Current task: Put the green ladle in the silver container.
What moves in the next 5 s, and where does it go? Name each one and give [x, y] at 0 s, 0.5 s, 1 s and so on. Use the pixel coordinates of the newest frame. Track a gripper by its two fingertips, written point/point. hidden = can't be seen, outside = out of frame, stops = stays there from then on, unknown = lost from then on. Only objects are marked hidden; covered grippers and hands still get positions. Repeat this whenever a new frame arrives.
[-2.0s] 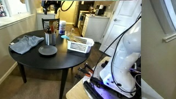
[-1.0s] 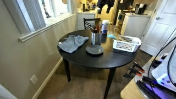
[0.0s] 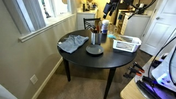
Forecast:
gripper: [110, 16]/[104, 18] [113, 26]/[110, 29] [112, 27]/[111, 31] [112, 27]/[111, 31] [112, 28]/[111, 31] [116, 32]/[117, 33] [119, 34]/[119, 36] [118, 35]/[118, 37] [116, 37]/[116, 39] [116, 37]/[116, 40] [118, 34]/[119, 37]

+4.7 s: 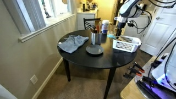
gripper: [116, 36]/[117, 39] [120, 34]/[121, 36] [120, 35]/[120, 37] [120, 35]/[120, 37] [120, 34]/[118, 37] [120, 35]/[118, 38] [118, 36]/[116, 39] [117, 36]/[116, 40] [116, 38]/[116, 40] [116, 39]/[116, 40] [117, 38]/[116, 39]

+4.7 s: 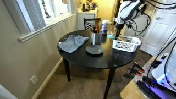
green ladle with wooden handle: [118, 40] [118, 34] [117, 28] [117, 22] [113, 16] [109, 15] [106, 12] [103, 10] [101, 13] [99, 19] [98, 25]
gripper: [116, 39]/[116, 40] [117, 35]/[117, 36] [117, 27]/[117, 28] [116, 19]/[115, 20] [113, 11]/[111, 12] [110, 10]/[108, 11] [106, 8]/[104, 8] [103, 7]/[102, 7] [102, 7]/[101, 7] [101, 16]/[99, 15] [99, 20]/[97, 20]

